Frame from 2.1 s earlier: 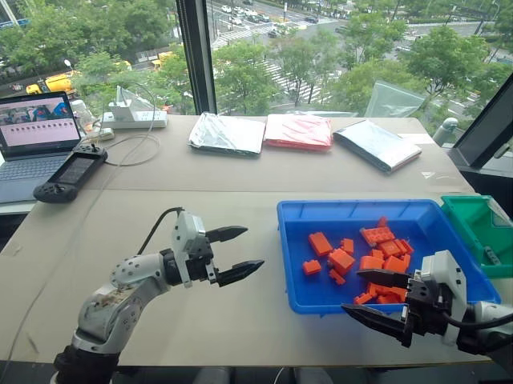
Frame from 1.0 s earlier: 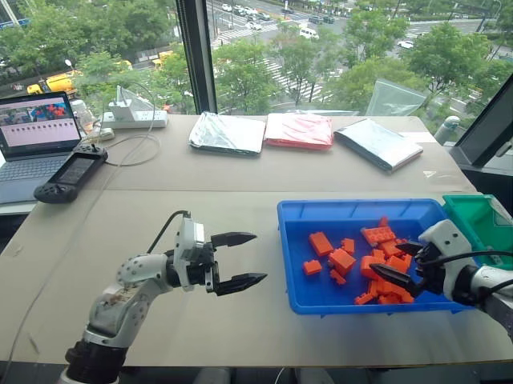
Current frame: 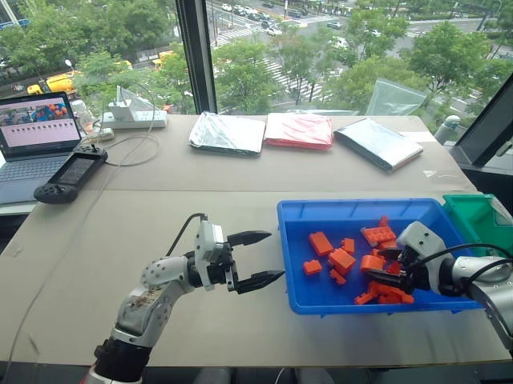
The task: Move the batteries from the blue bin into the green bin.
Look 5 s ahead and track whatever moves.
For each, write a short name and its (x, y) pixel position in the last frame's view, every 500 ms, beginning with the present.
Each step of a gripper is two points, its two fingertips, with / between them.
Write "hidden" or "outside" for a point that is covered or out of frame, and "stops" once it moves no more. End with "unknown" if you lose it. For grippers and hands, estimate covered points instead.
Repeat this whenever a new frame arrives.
rounded red block: (372, 265) (386, 245) (440, 257) (444, 264) hidden hidden (440, 262) (440, 266) (440, 266) hidden hidden
sloped red block: (395, 270) (400, 270) (400, 270) (400, 270) (400, 269) (397, 268) (433, 241) (422, 239) (422, 239) (421, 239) hidden
right gripper: (377, 253)/(365, 271) (394, 236)/(379, 248) (450, 245)/(434, 250) (411, 245)/(385, 266) (406, 259)/(381, 276) (406, 260)/(385, 275) (443, 237)/(420, 248) (444, 229)/(419, 239) (412, 248)/(387, 270) (410, 257)/(384, 277) (398, 267)/(383, 271)

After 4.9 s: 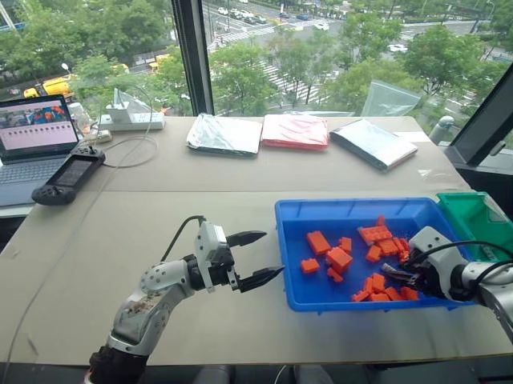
grey battery: (392, 273) (394, 272) (397, 263) (483, 200) (490, 220) hidden hidden hidden hidden hidden hidden
rounded red block: hidden hidden hidden (447, 269) (442, 264) stops
square red block: (387, 246) (387, 246) (387, 246) (390, 248) (385, 245) (382, 243) (384, 244) (385, 245) (385, 245) (386, 246) (398, 247)
right gripper: (398, 266)/(382, 271) (396, 268)/(388, 272) (398, 258)/(390, 263) (479, 194)/(469, 202) (499, 198)/(493, 208) (461, 170)/(442, 187) (423, 187)/(400, 205) (386, 204)/(358, 223) (396, 194)/(384, 227) (369, 212)/(376, 243) (379, 222)/(383, 243)

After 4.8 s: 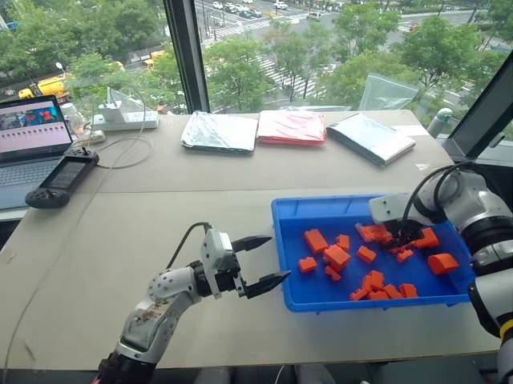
grey battery: (363, 233) (363, 233) (363, 233) (365, 234) (362, 232) (373, 213) (421, 200) (484, 197) hidden hidden hidden
sloped red block: (425, 238) (422, 233) (421, 232) (424, 234) hidden hidden (418, 230) (416, 229) (421, 232) stops
flat red studded plate: (375, 232) (380, 229) (411, 258) (417, 271) (414, 273) (414, 273) (413, 272) (412, 270) (416, 274) hidden hidden
right gripper: (380, 224)/(382, 246) (377, 219)/(384, 237) (420, 238)/(419, 266) (389, 219)/(376, 242) (373, 218)/(358, 241) (378, 205)/(368, 217) (422, 195)/(414, 200) (469, 178)/(466, 190) (410, 171)/(378, 189) (348, 245)/(327, 270) (345, 244)/(321, 264)

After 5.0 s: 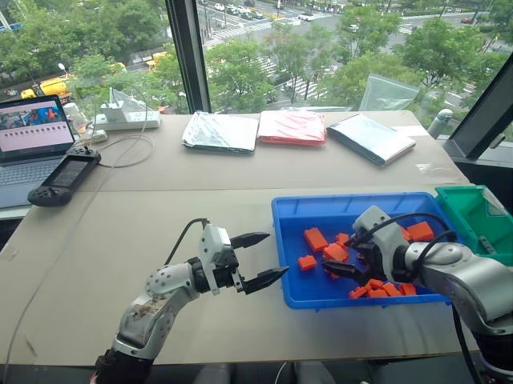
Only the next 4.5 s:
grey battery: hidden (331, 252) (331, 252) (331, 252) (331, 252) (332, 253) (339, 224) hidden hidden hidden
large red block: (336, 255) (356, 235) (386, 233) hidden hidden hidden (396, 238) stops
right gripper: (345, 244)/(321, 264) (364, 226)/(347, 239) (396, 212)/(371, 228) (368, 212)/(349, 240) (331, 229)/(326, 261) (329, 244)/(326, 262) (337, 220)/(333, 228) (441, 173)/(433, 178) (481, 158)/(475, 181) (405, 169)/(380, 192)

